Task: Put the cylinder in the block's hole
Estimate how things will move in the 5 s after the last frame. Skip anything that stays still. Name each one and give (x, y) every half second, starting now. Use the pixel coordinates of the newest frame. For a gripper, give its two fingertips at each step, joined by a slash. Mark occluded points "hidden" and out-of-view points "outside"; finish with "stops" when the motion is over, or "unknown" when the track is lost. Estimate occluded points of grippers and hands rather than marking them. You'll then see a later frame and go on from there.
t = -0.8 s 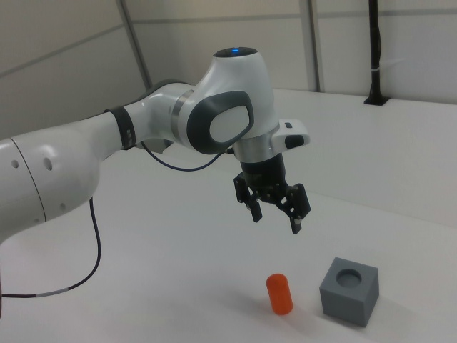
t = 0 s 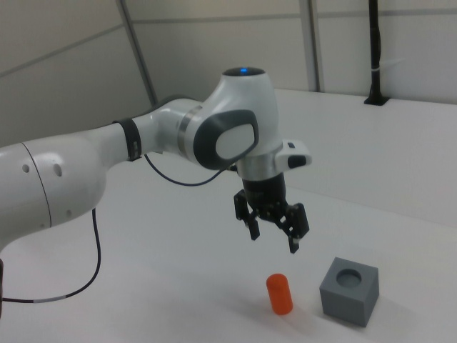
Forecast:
orange cylinder: (279, 294) (279, 294) (279, 294) (278, 292) (295, 278) (322, 258) (332, 262) (342, 266) (347, 267) stops
gripper: (294, 251)/(258, 239) (294, 273)/(258, 261) (292, 287)/(257, 276) (291, 290)/(263, 283) (295, 273)/(276, 268) (338, 253)/(318, 244) (355, 265)/(335, 254) (359, 263)/(339, 253) (355, 263)/(335, 253) (365, 252)/(327, 236) (338, 242)/(299, 227)

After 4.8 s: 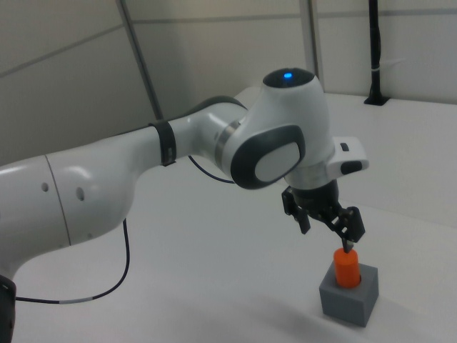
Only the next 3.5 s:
gripper: (348, 248)/(309, 232) (311, 228)/(273, 219) (300, 224)/(262, 217) stops

